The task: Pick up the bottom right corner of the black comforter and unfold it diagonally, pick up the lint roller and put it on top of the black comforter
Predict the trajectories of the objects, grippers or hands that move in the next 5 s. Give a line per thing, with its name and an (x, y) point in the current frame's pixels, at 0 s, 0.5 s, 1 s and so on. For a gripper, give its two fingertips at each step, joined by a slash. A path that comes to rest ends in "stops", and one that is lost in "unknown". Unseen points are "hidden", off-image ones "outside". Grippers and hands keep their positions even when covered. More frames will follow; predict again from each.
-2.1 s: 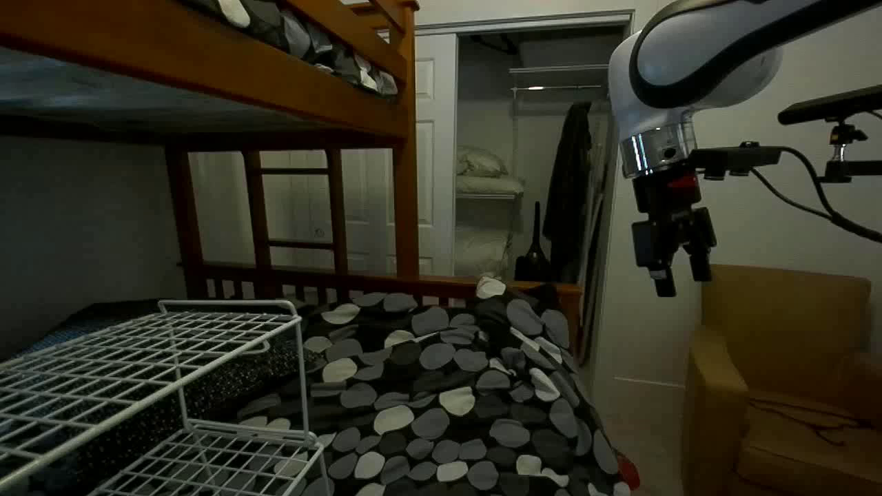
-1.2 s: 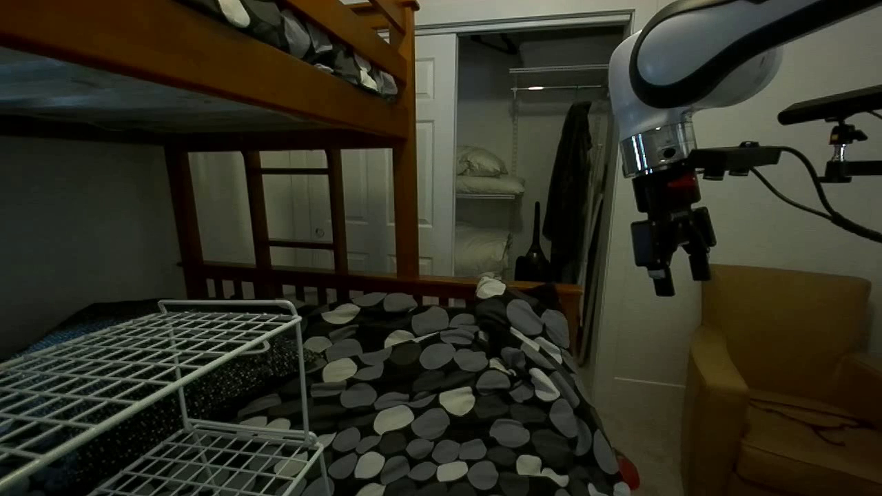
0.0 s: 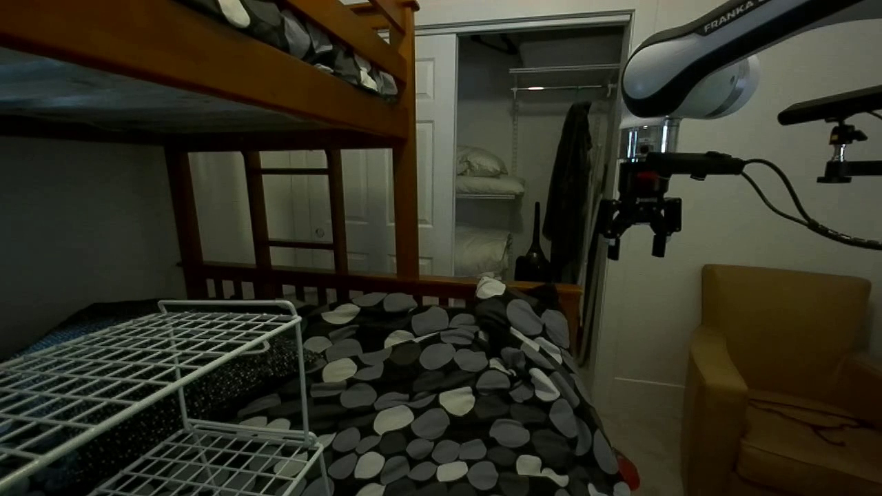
gripper: (657, 256)/(616, 260) (649, 265)/(612, 272) (613, 264)/(579, 272) (605, 263)/(575, 268) (604, 265)/(574, 271) (607, 270)/(578, 275) (599, 280)/(573, 286) (598, 278)/(572, 284) (603, 291)/(577, 295) (600, 301)/(577, 306) (589, 311)/(568, 314)

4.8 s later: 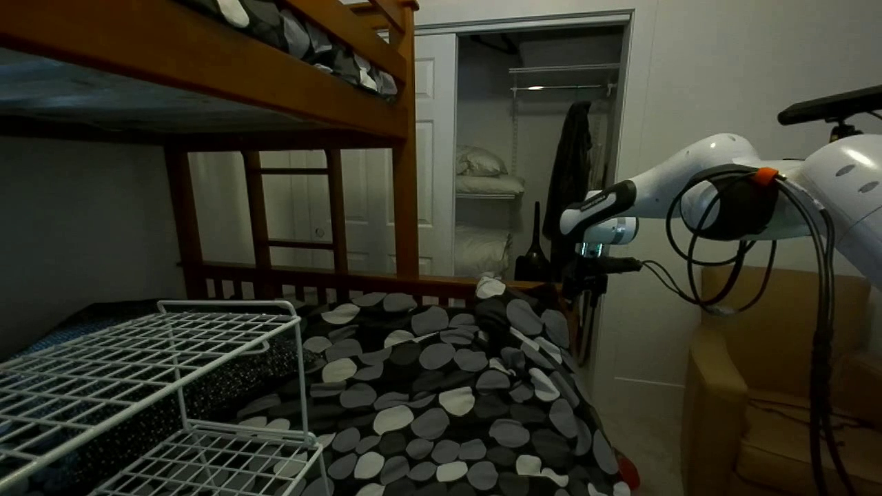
gripper: (593, 307)/(572, 311) (585, 314)/(565, 317) (576, 321)/(555, 321) (572, 327)/(552, 325) (561, 330)/(553, 330) (555, 328)/(553, 328) (546, 321)/(545, 321) (529, 315)/(528, 315) (508, 317)/(507, 318) (494, 331)/(494, 331) (496, 330)/(495, 330)

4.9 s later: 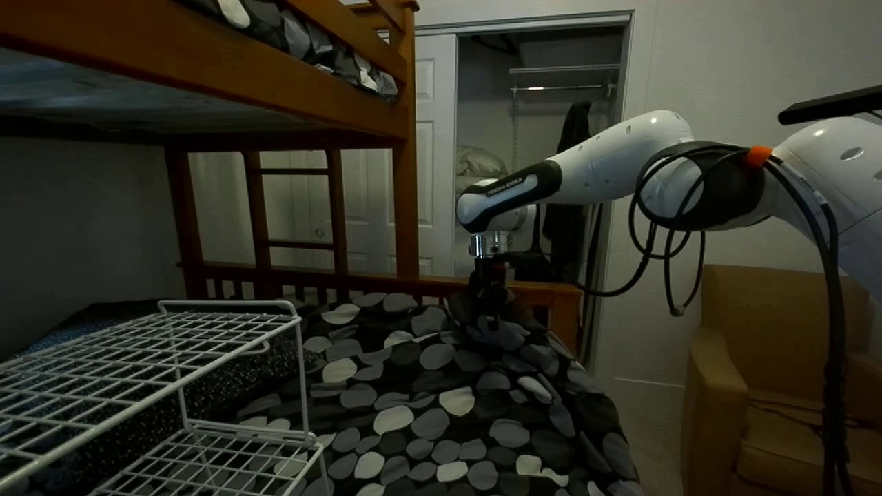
gripper: (496, 330)/(495, 330) (482, 340)/(482, 341) (443, 372)/(443, 373) (420, 390)/(421, 391) (404, 404)/(406, 404) (395, 403)/(400, 403) (373, 387)/(398, 385) (371, 327)/(400, 333) (423, 282)/(442, 292) (462, 269)/(475, 283) (459, 270)/(472, 283)

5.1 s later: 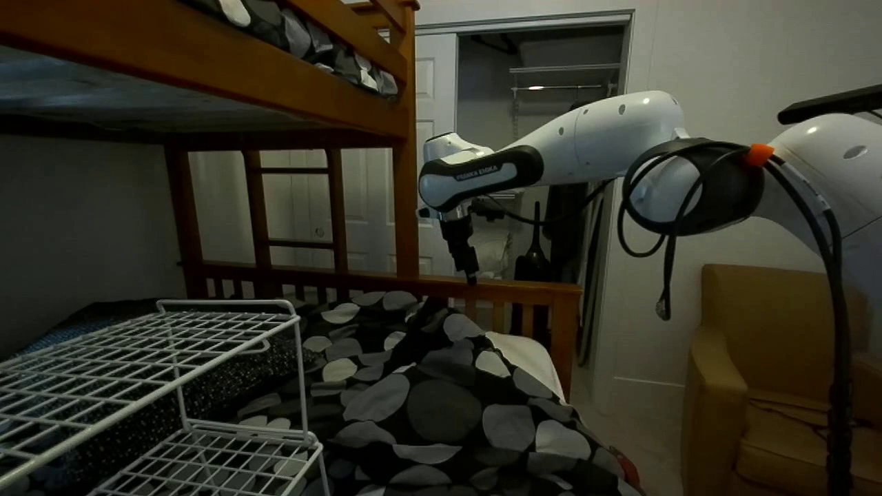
gripper: (462, 271)/(474, 284) (490, 283)/(497, 294) (503, 318)/(508, 329) (510, 345)/(515, 355) (507, 354)/(506, 366) (488, 362)/(483, 374) (476, 361)/(470, 372) (491, 345)/(484, 358) (508, 349)/(503, 361) (503, 359)/(497, 371) (499, 368)/(492, 379)

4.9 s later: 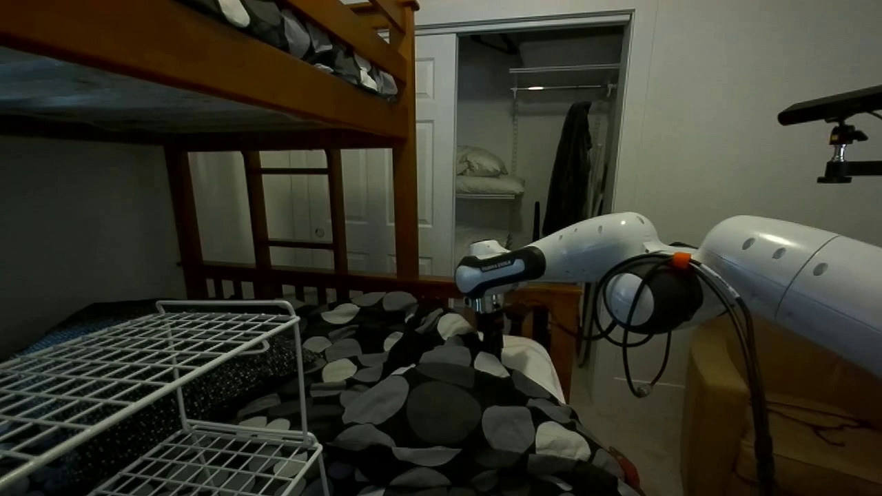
lint roller: hidden hidden hidden hidden hidden hidden (475, 342) (476, 335) (480, 333) (490, 342) (499, 351)
gripper: (499, 366)/(492, 378) (497, 369)/(494, 374) (498, 366)/(493, 374) (492, 366)/(486, 375) (490, 368)/(487, 372) (492, 342)/(489, 346) (494, 336)/(491, 340) (494, 318)/(492, 322) (499, 313)/(496, 316) (515, 327)/(510, 333) (509, 327)/(503, 337)

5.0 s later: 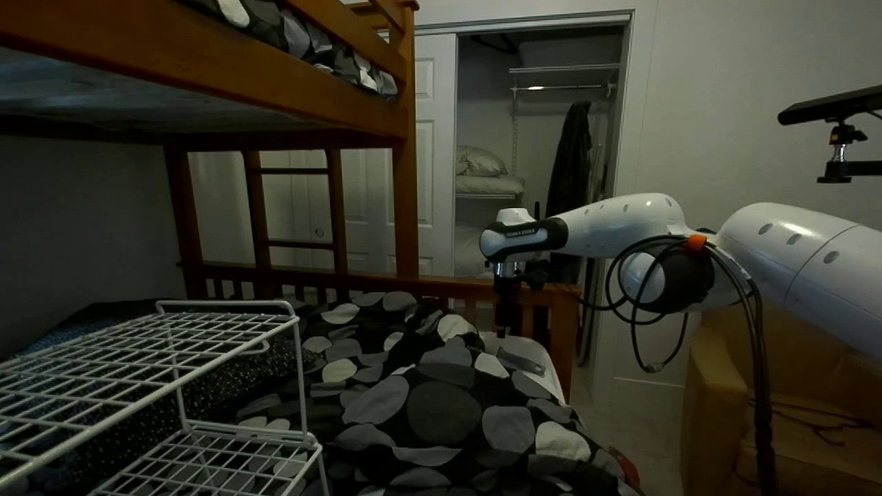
lint roller: (499, 351) (499, 352) (499, 353) (499, 354) (498, 355) (498, 351) (499, 329) (486, 309) (472, 320) (459, 336) (462, 375)
gripper: (509, 327)/(503, 337) (497, 333)/(492, 348) (493, 338)/(489, 348) (494, 336)/(488, 352) (492, 347)/(487, 361) (491, 344)/(488, 354) (494, 323)/(491, 333) (483, 302)/(482, 311) (452, 318)/(453, 326) (451, 333)/(454, 337) (448, 330)/(454, 334)

